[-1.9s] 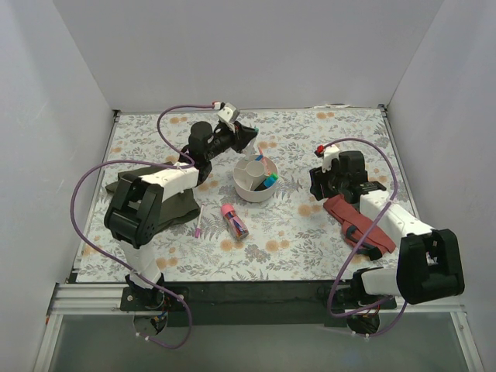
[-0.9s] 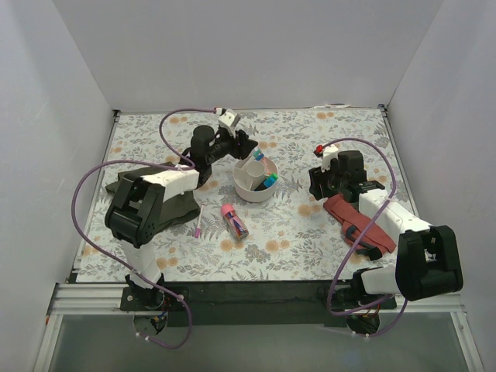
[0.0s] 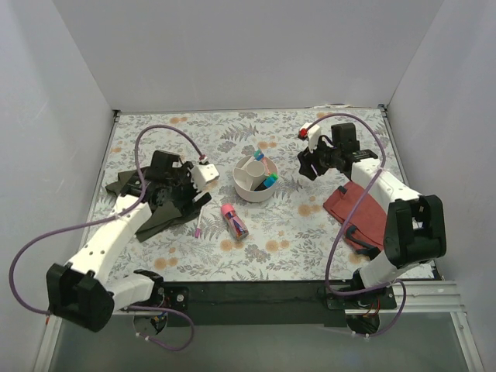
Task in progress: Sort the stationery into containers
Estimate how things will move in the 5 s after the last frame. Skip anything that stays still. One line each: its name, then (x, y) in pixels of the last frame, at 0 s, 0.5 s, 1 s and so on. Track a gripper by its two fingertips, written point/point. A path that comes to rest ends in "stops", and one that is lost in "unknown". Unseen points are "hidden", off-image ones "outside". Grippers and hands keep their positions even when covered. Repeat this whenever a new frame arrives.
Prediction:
white pen with magenta cap: (199, 222) (199, 222) (200, 221) (201, 220) (210, 219) (212, 219) (212, 218) (212, 217) (212, 217) (213, 216) (221, 197)
robot's left gripper: (189, 188)/(200, 208) (194, 220)/(194, 221) (195, 234)/(195, 235) (196, 235)/(196, 236) (207, 230)/(207, 232) (215, 213)/(213, 225) (217, 218)/(209, 229) (214, 223)/(208, 229) (214, 228)/(208, 233) (215, 231)/(210, 235) (222, 214)/(220, 216)

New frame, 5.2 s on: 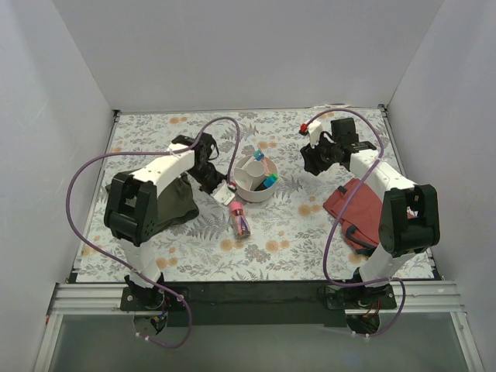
white pen with magenta cap: (224, 187) (234, 161) (225, 127) (232, 133) (245, 138) (245, 146) (245, 152) (248, 158) (246, 163) stops
robot's left gripper: (229, 196)/(227, 199) (239, 156)/(239, 160) (232, 109)/(234, 111) (236, 114)/(238, 115) (247, 124)/(249, 125) (249, 130)/(251, 130) (251, 136)/(252, 137) (254, 141)/(256, 142) (253, 147)/(255, 148) (252, 147)/(255, 149) (237, 130)/(243, 134)

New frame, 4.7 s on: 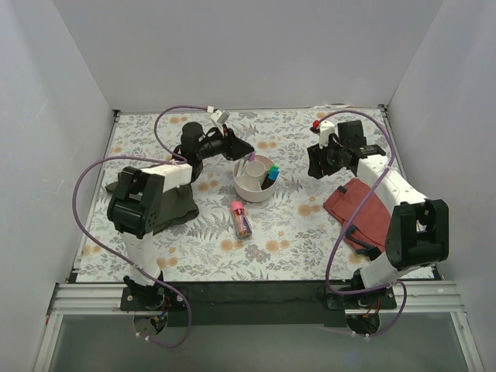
white pen with teal cap: (241, 165) (241, 165) (241, 165) (241, 165) (243, 157) (244, 150) (244, 150) (245, 149) (248, 147) (251, 146) (253, 146)
white pen with magenta cap: (246, 166) (246, 166) (246, 166) (246, 166) (248, 158) (250, 151) (250, 151) (250, 150) (253, 149) (256, 148) (257, 148)
clear pencil tube with pink lid: (241, 220) (236, 221) (233, 221) (237, 220) (239, 220) (237, 221) (234, 221) (236, 221) (237, 221) (239, 217) (245, 201)
round white divided organizer: (255, 179) (255, 179) (255, 179) (255, 179) (256, 171) (257, 163) stops
robot's left gripper: (251, 145)/(255, 148) (200, 124)/(212, 126) (199, 198)/(207, 197) (219, 184)/(220, 183) (237, 177)/(238, 176) (234, 176)/(236, 175) (172, 187)/(192, 184) (160, 192)/(180, 187) (161, 192)/(181, 187) (162, 191)/(182, 187) (164, 177)/(183, 174)
robot's right gripper: (309, 173)/(320, 167) (287, 176)/(297, 167) (271, 207)/(278, 196) (270, 200)/(275, 196) (267, 182)/(270, 179) (268, 176)/(273, 172) (244, 203)/(256, 195) (230, 208)/(247, 202) (228, 211)/(244, 206) (231, 212)/(237, 209) (231, 189)/(240, 184)

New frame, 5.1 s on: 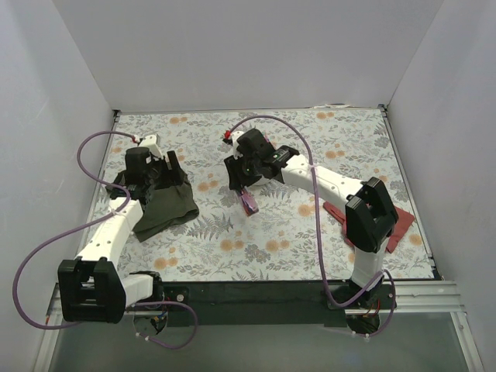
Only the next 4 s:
clear pencil tube with pink lid: (246, 198) (247, 158) (251, 131) (256, 127) (257, 134) (257, 140) (257, 149) (257, 155) (257, 155)
robot's left gripper: (164, 176)/(183, 173) (170, 166)/(188, 163) (178, 163)/(193, 161) (176, 154)/(192, 153) (176, 155)/(192, 154) (177, 155)/(192, 154) (178, 153)/(194, 152) (185, 143)/(203, 144) (188, 133)/(208, 134)
robot's right gripper: (231, 187)/(240, 181) (231, 153)/(240, 145) (246, 119)/(256, 112) (249, 116)/(261, 109) (250, 123)/(261, 116) (251, 129)/(261, 123) (250, 136)/(265, 127) (295, 108)/(319, 103) (334, 164)/(359, 158)

